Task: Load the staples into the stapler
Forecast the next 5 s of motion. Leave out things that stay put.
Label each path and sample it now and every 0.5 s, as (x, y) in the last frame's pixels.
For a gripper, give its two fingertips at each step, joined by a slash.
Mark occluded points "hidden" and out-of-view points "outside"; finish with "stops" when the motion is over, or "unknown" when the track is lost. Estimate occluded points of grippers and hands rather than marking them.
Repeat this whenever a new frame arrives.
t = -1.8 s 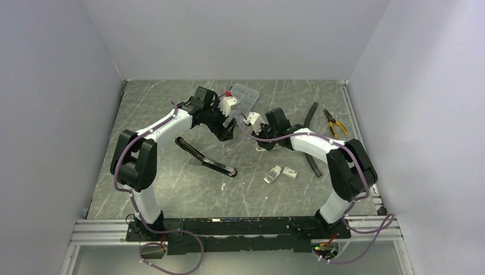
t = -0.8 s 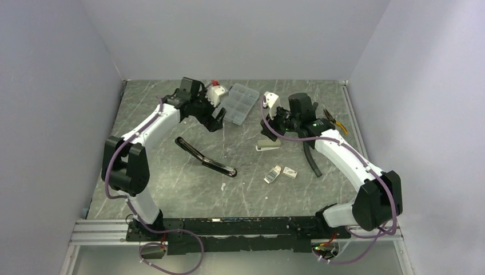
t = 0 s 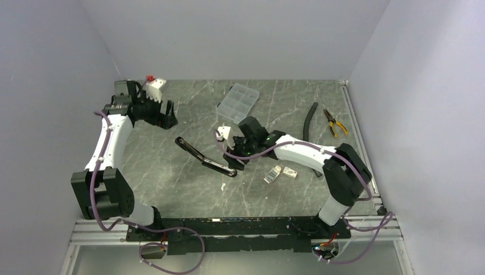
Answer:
black stapler: (205, 158) (205, 158) (205, 158) (205, 158) (205, 158) (206, 158) (208, 158) (211, 158) (212, 159) (215, 159) (218, 159)
robot's left gripper: (161, 115)/(178, 122) (164, 131)/(172, 144) (165, 130)/(171, 146) (162, 125)/(170, 142) (171, 128)/(175, 147) (184, 133)/(183, 150) (186, 141)/(185, 150) (188, 146)/(187, 153) (188, 146)/(188, 153) (193, 147)/(192, 154) (198, 147)/(198, 153)
robot's right gripper: (229, 167)/(232, 154) (230, 172)/(233, 160) (228, 163)/(231, 155) (227, 165)/(229, 159) (227, 166)/(229, 160) (229, 164)/(231, 156) (235, 173)/(237, 163) (236, 170)/(238, 160) (237, 166)/(239, 158) (235, 166)/(236, 163) (235, 166)/(235, 163)

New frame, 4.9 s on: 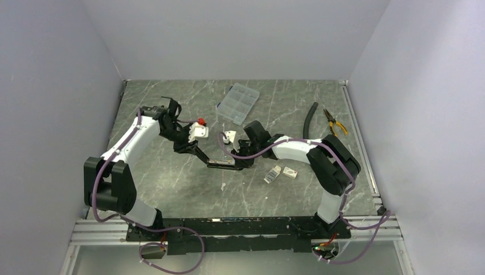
robot's left gripper: (197, 147)/(196, 153) (211, 145)/(212, 151) (221, 146)/(222, 152) (226, 148)/(226, 154) (231, 150)/(231, 156) (233, 151)/(233, 158) (235, 152)/(235, 158) (233, 157)/(233, 163) (232, 162)/(232, 167) (238, 161)/(238, 167) (234, 159)/(235, 172)
robot's right gripper: (235, 166)/(235, 163) (233, 165)/(234, 162) (233, 164)/(234, 161) (232, 164)/(233, 161) (232, 164)/(233, 162) (232, 165)/(233, 162) (233, 164)/(234, 161) (236, 166)/(239, 158) (242, 164)/(245, 155) (251, 164)/(254, 156) (255, 153)/(259, 145)

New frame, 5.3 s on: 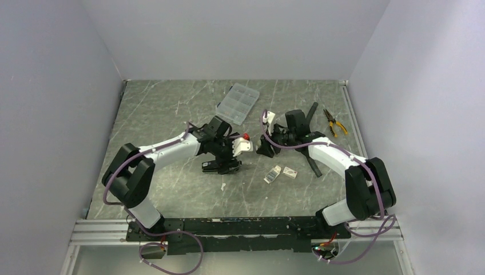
robot's left gripper: (233, 154)/(234, 173) (228, 153)/(229, 164) (230, 160)/(230, 165) (234, 162)/(234, 167) (237, 163)/(237, 169) (237, 160)/(237, 165) (236, 158)/(237, 165) (229, 141)/(233, 160) (174, 108)/(193, 118) (142, 110)/(165, 112) (142, 111)/(165, 115)
robot's right gripper: (257, 151)/(261, 144) (259, 149)/(263, 142) (260, 149)/(263, 142) (261, 148)/(264, 142) (264, 146)/(268, 140) (266, 144)/(269, 138) (268, 140)/(271, 134) (272, 139)/(279, 129) (289, 119)/(308, 111) (297, 114)/(318, 106) (297, 115)/(319, 107)

